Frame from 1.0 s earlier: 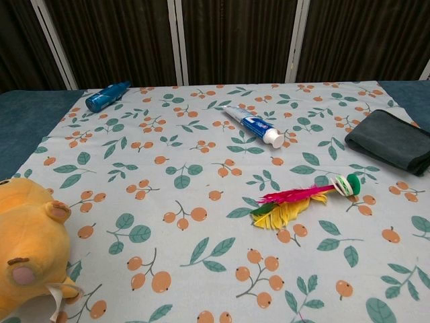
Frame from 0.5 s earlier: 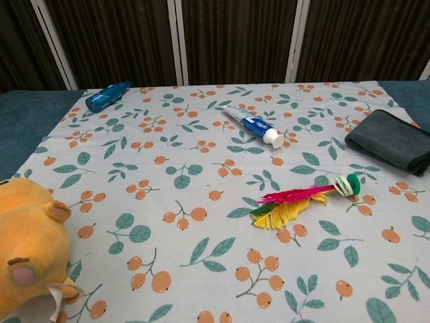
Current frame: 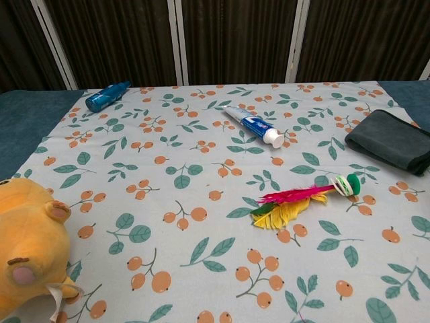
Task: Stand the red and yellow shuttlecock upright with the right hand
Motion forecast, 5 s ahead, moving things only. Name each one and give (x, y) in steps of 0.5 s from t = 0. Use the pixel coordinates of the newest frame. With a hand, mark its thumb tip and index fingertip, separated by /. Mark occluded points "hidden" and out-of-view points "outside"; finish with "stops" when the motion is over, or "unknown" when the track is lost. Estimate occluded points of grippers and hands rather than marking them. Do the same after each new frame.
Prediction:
red and yellow feather shuttlecock: (304, 201) (304, 201) (304, 201) (304, 201) (304, 201) (304, 201) (304, 201) (304, 201) (303, 200) (302, 191) (298, 168)
right robot hand: outside (392, 158)/(370, 115) (315, 190)/(307, 165) (289, 213)/(286, 195) (280, 211)/(280, 198) (275, 201)/(277, 190) (271, 201)/(273, 192) (268, 201)/(270, 194) (267, 199)/(270, 196) (269, 183)/(271, 180) (275, 145)/(278, 141)

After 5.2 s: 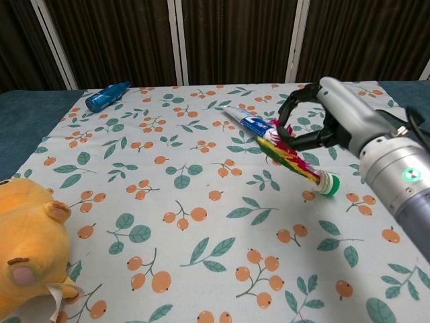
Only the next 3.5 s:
red and yellow feather shuttlecock: (296, 159) (298, 124) (321, 129) (339, 133) (349, 133) (373, 140) stops
right robot hand: (278, 129)/(281, 125) (327, 95)/(326, 83) (345, 99)/(345, 86) (359, 102)/(361, 93) (373, 101)/(375, 93) (416, 118)/(419, 110) outside outside

